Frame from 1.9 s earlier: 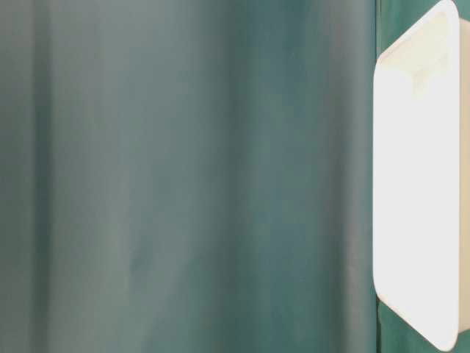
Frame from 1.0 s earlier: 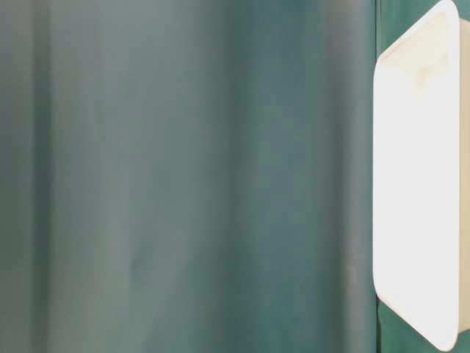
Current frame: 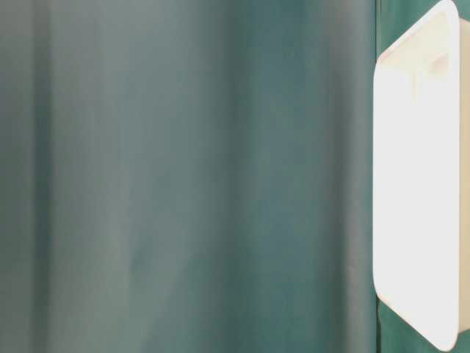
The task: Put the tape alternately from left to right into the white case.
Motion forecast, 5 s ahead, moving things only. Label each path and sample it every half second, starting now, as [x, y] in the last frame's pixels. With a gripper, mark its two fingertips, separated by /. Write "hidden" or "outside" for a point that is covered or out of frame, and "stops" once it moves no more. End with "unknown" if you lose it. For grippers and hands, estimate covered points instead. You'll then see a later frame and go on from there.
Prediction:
robot's right gripper: outside outside/[201, 2] [246, 13]/[247, 42] [325, 45]/[314, 63] [379, 72]/[358, 84] [379, 73]/[358, 86] [412, 44]/[387, 66] [452, 30]/[421, 55] outside outside outside

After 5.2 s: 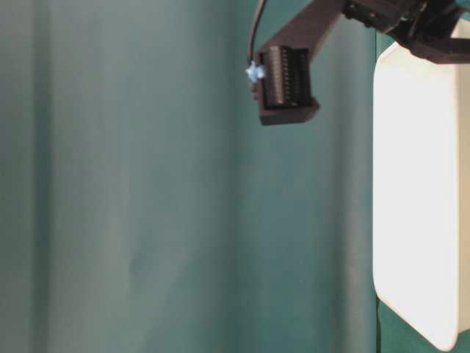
blue tape roll: hidden hidden hidden [469, 110] [430, 97] [413, 99] [397, 101] [384, 103] [386, 103] [394, 100] [417, 105]
robot's right gripper: outside outside outside outside [446, 107]/[436, 107] [380, 131]/[373, 125] [388, 118]/[381, 110] [394, 123]/[387, 115] [397, 120]/[390, 112] [404, 123]/[386, 105] [407, 127]/[384, 105]

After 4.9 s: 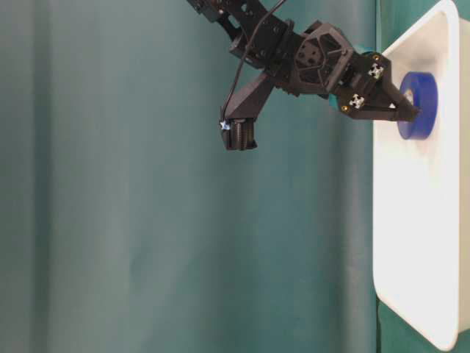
robot's right gripper: [406, 126]/[384, 104] [384, 142]/[362, 124] [379, 154]/[353, 143] [414, 139]/[377, 141] [449, 114]/[404, 123] [454, 109]/[409, 119] [456, 109]/[410, 119] [463, 102]/[416, 113] [465, 100]/[417, 112] [469, 99]/[421, 112] outside/[423, 111]

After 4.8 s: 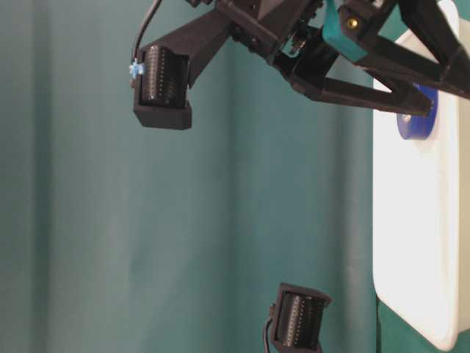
red tape roll: hidden hidden hidden [464, 349] [413, 318] [383, 277] [408, 272] [434, 266] [439, 263] stops
robot's left gripper: outside outside outside outside [394, 310]/[396, 311] [361, 271]/[363, 272] [389, 262]/[391, 262] [391, 264]/[396, 264] [363, 265]/[395, 268] [369, 265]/[403, 270] [363, 275]/[396, 287]

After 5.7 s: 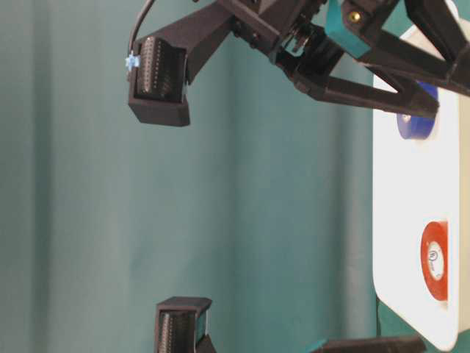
robot's left gripper: [410, 335]/outside outside outside outside outside outside outside outside outside outside outside
robot's right gripper: outside/[428, 113] outside/[444, 106] outside/[454, 149] outside/[444, 187] outside/[465, 188] outside outside outside outside outside [457, 243]/[450, 218]

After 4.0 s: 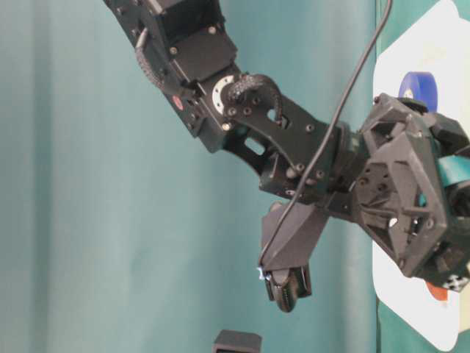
yellow tape roll: hidden hidden [455, 240] [438, 220] [417, 195] [410, 180] [415, 177] [444, 182] stops
robot's right gripper: outside outside [457, 243]/[450, 218] [378, 197]/[372, 177] [376, 184]/[371, 166] [397, 180]/[392, 163] [400, 177]/[394, 159] [406, 204]/[392, 152] [405, 207]/[391, 156] [379, 223]/[367, 170] [379, 226]/[362, 172]

